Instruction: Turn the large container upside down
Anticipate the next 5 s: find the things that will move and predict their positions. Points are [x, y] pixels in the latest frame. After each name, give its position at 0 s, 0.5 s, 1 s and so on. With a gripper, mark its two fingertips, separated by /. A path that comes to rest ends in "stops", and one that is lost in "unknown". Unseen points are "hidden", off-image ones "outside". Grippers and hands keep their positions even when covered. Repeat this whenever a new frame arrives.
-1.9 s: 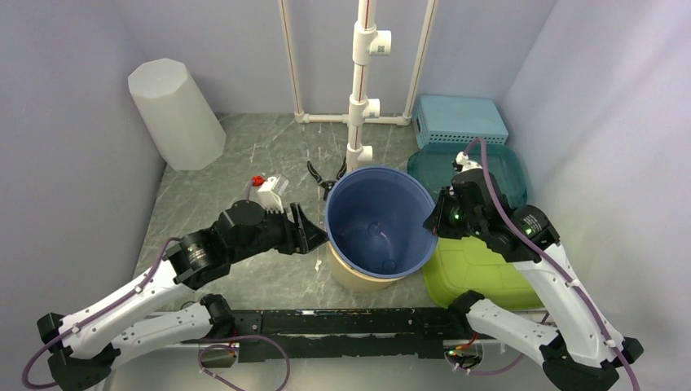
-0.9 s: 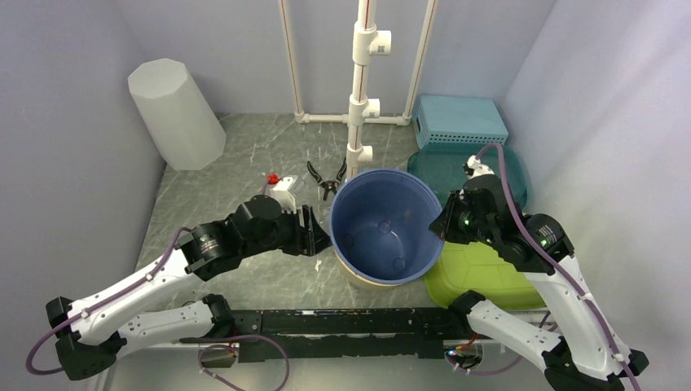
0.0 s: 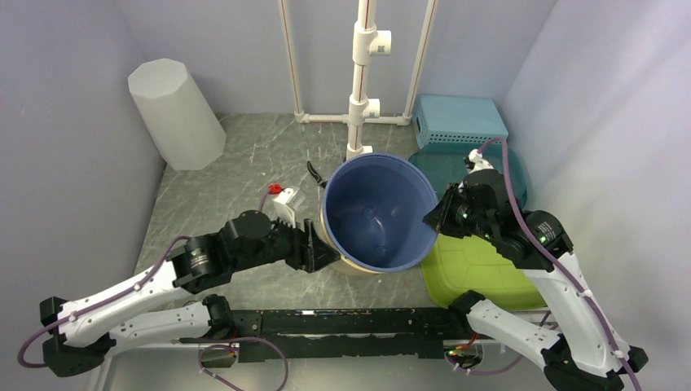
blue bucket: [380, 213] [379, 215] [378, 216] [384, 215] [384, 216] [383, 221] [382, 227] [381, 232] [379, 238] [374, 238] [370, 236]
yellow-orange bucket: [371, 225] [369, 227] [368, 230] [375, 227] [378, 227] [378, 231] [379, 235] [379, 238] [377, 245] [372, 243] [369, 242]
robot's left gripper: [325, 247]/[340, 254] [327, 248]/[339, 253] [325, 245]/[338, 249] [329, 243]/[346, 249] [326, 244]/[345, 250] [328, 250]/[346, 257] [317, 247]/[334, 260] [315, 229]/[335, 242] [325, 219]/[342, 225] [328, 221]/[329, 221] [324, 220]/[325, 220]
robot's right gripper: [426, 219]/[428, 220] [421, 223]/[423, 224] [420, 228]/[421, 229] [423, 231]/[425, 231] [426, 231]/[427, 231] [435, 230]/[436, 230] [427, 232]/[429, 232] [428, 231]/[430, 232] [425, 235]/[427, 235] [420, 236]/[422, 237] [408, 232]/[416, 233]

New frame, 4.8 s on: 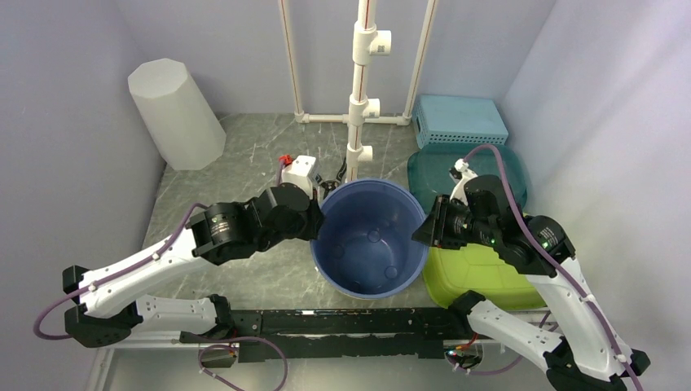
blue bucket: [370, 238] [368, 233] [369, 232] [369, 232] [368, 235] [370, 233] [376, 226] [380, 223] [384, 219] [386, 217] [389, 216]
yellow-orange bucket: [369, 242] [367, 242] [367, 244] [366, 246] [365, 250] [366, 249] [371, 243] [374, 240] [377, 235] stops
robot's left gripper: [325, 220]/[326, 220] [325, 218]/[326, 218] [328, 218]/[328, 218] [325, 216]/[325, 216] [306, 224]/[325, 233] [305, 229]/[323, 236] [305, 236]/[321, 243] [321, 248]/[336, 254] [334, 246]/[346, 250] [331, 237]/[341, 237] [330, 232]/[343, 230]
robot's right gripper: [412, 235]/[418, 236] [404, 227]/[416, 229] [400, 223]/[415, 226] [408, 220]/[410, 220] [410, 224]/[411, 224] [416, 223]/[417, 224] [423, 225]/[424, 225] [425, 226]/[427, 226] [429, 226]/[431, 226] stops

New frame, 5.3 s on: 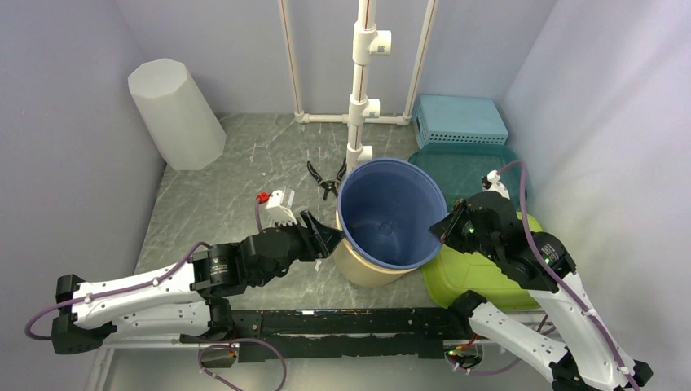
blue bucket: [391, 215] [391, 215] [391, 213] [388, 211] [387, 232] [387, 239] [385, 222] [390, 216] [408, 213] [399, 210] [400, 202]
yellow-orange bucket: [383, 230] [384, 230] [384, 223] [378, 220] [379, 241] [378, 248] [365, 237] [356, 236] [350, 233] [348, 232] [355, 234]
robot's left gripper: [329, 234]/[344, 232] [328, 234]/[344, 234] [331, 247]/[345, 250] [325, 252]/[341, 258] [305, 243]/[321, 249] [298, 235]/[317, 241] [288, 235]/[310, 239] [290, 235]/[315, 239] [293, 235]/[318, 240] [280, 226]/[308, 228] [308, 234]/[329, 237]
robot's right gripper: [431, 229]/[433, 230] [430, 229]/[432, 230] [432, 225]/[434, 226] [433, 222]/[435, 223] [438, 239]/[440, 240] [436, 235]/[438, 235] [433, 221]/[435, 221] [447, 210]/[449, 210] [476, 209]/[478, 209] [465, 203]/[466, 203] [464, 195]/[466, 195]

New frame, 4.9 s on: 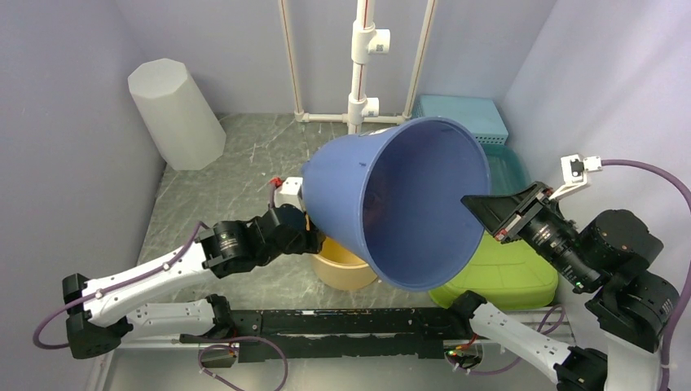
blue bucket: [398, 202] [412, 202] [383, 184] [363, 171] [348, 159] [341, 156] [314, 160] [326, 156] [325, 154] [298, 161] [294, 163]
yellow-orange bucket: [352, 232] [373, 244] [360, 242] [361, 241] [359, 239] [362, 234] [343, 232] [355, 240] [366, 245] stops
robot's left gripper: [302, 233]/[325, 236] [326, 239]/[348, 243] [292, 230]/[313, 234] [238, 229]/[270, 228] [224, 235]/[256, 233] [234, 214]/[262, 215] [224, 200]/[250, 202] [222, 199]/[248, 202] [224, 198]/[251, 201] [213, 199]/[237, 202] [216, 196]/[242, 199]
robot's right gripper: [462, 195]/[464, 195] [476, 186]/[478, 187] [455, 170]/[456, 170] [411, 154]/[413, 154] [403, 154]/[405, 155] [396, 148]/[398, 148] [378, 142]/[380, 142] [379, 140]/[382, 141] [387, 137]/[389, 137] [350, 146]/[353, 146] [345, 152]/[347, 152]

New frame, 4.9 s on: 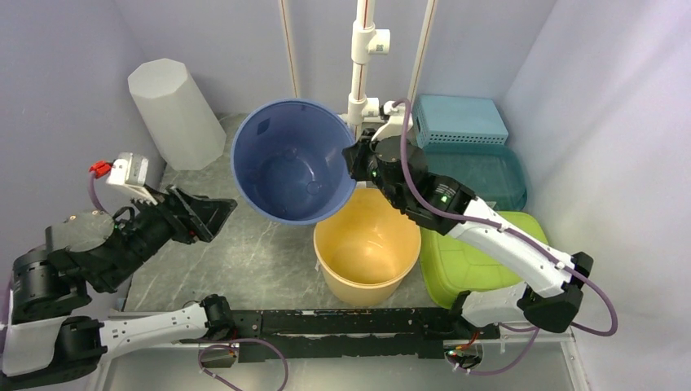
blue bucket: [294, 162] [294, 174] [300, 183] [307, 194] [311, 202] stops
yellow-orange bucket: [367, 246] [376, 251] [384, 255] [394, 261] [400, 265] stops
robot's left gripper: [211, 197]/[237, 200] [237, 186]/[270, 190] [250, 166]/[289, 172] [240, 154]/[275, 154] [236, 190]/[268, 186] [251, 200]/[266, 191] [255, 204]/[268, 196] [261, 208]/[268, 201] stops
robot's right gripper: [346, 150]/[348, 150] [343, 160]/[346, 160] [345, 165]/[347, 165] [353, 184]/[356, 184] [356, 187]/[358, 187] [354, 187]/[357, 187] stops

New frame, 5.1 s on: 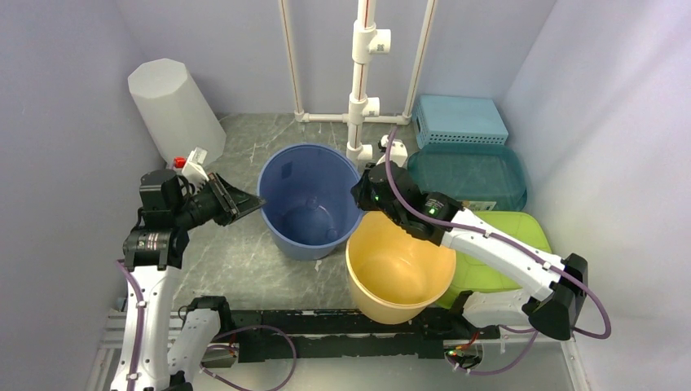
blue bucket: [311, 201] [289, 197] [244, 198] [214, 205] [206, 207] [209, 211] [228, 211] [245, 210] [254, 206] [278, 215] [284, 198]
robot's left gripper: [264, 201]/[265, 200] [246, 193]/[246, 193] [201, 184]/[201, 184] [190, 189]/[190, 189] [195, 198]/[195, 198] [228, 204]/[228, 204] [265, 214]/[265, 214] [297, 228]/[297, 228] [287, 239]/[287, 239] [297, 274]/[297, 274] [289, 267]/[301, 271]
robot's right gripper: [352, 190]/[354, 190] [329, 195]/[357, 194] [361, 187]/[390, 189] [393, 195]/[422, 200] [392, 200]/[422, 206] [391, 200]/[421, 206] [397, 201]/[428, 207] [405, 201]/[435, 209] [403, 203]/[433, 211] [397, 204]/[429, 212] [396, 205]/[427, 212]

